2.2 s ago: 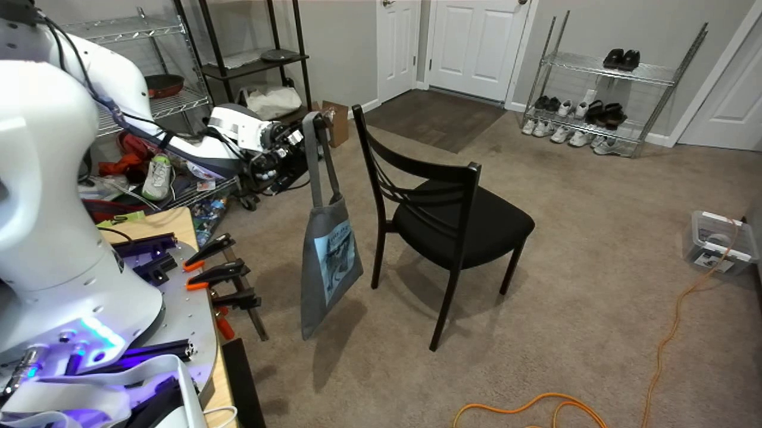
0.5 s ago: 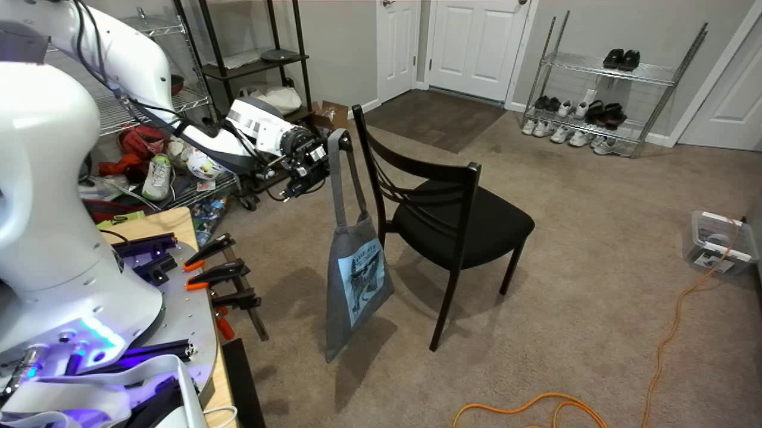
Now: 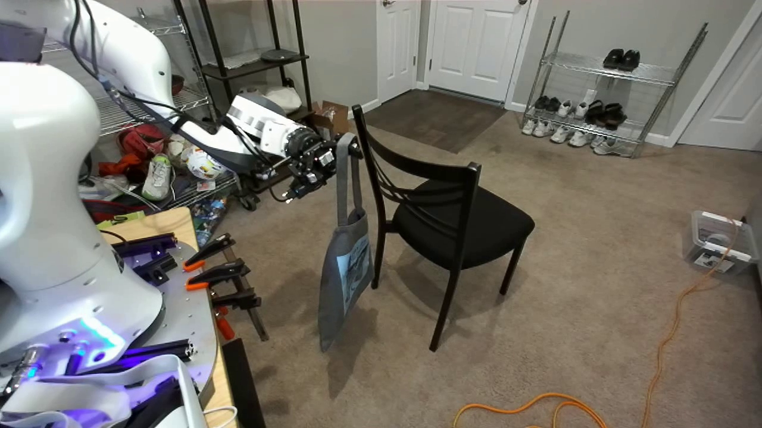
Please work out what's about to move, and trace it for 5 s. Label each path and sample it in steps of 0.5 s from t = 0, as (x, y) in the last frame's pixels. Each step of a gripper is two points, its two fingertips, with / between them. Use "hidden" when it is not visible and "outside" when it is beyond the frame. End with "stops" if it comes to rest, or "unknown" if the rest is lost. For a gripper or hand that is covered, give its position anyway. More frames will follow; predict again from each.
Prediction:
gray tote bag with blue print: (345, 264) (371, 278) (379, 284) (375, 285) (379, 279) (378, 274) (378, 269) (374, 258) (366, 247) (372, 246) (382, 251)
gripper: (326, 178)/(360, 154) (345, 190)/(376, 164) (355, 204)/(388, 178) (356, 211)/(390, 184) (342, 186)/(373, 153) (339, 181)/(368, 148) (339, 184)/(368, 150) (341, 155)/(373, 115) (345, 133)/(377, 92) (362, 143)/(388, 106) (376, 159)/(400, 125)

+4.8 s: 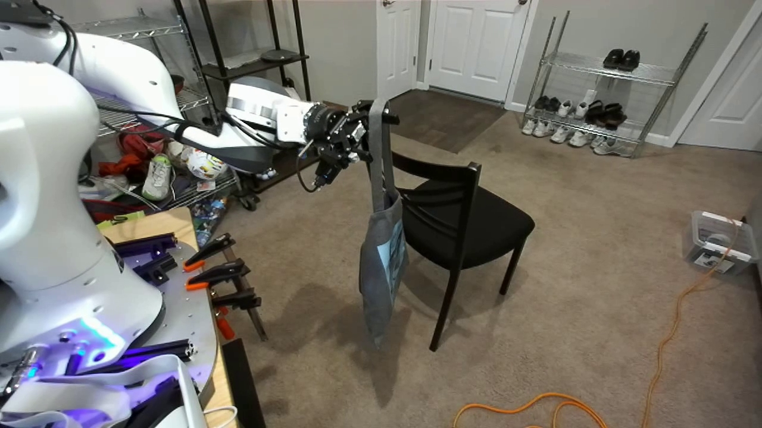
gray tote bag with blue print: (382, 245) (382, 259) (405, 263) (419, 284) (425, 277) (436, 282) (455, 315) (462, 306) (477, 222) (475, 215) (458, 225)
gripper: (372, 154)/(397, 119) (386, 170)/(410, 137) (405, 179)/(434, 144) (423, 191)/(452, 156) (434, 199)/(464, 162) (460, 177)/(492, 133) (470, 244)/(511, 201) (502, 211)/(538, 165) (517, 89)/(539, 41) (496, 67)/(509, 26) (441, 76)/(449, 44)

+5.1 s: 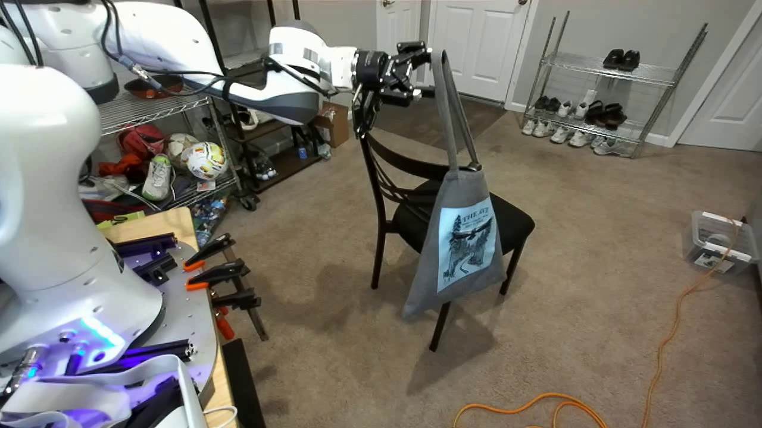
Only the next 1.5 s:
gray tote bag with blue print: (456, 226) (452, 269) (447, 282) (449, 283)
gripper: (436, 89)/(445, 57) (406, 179)/(421, 149) (394, 211)/(411, 182) (392, 239)/(413, 211)

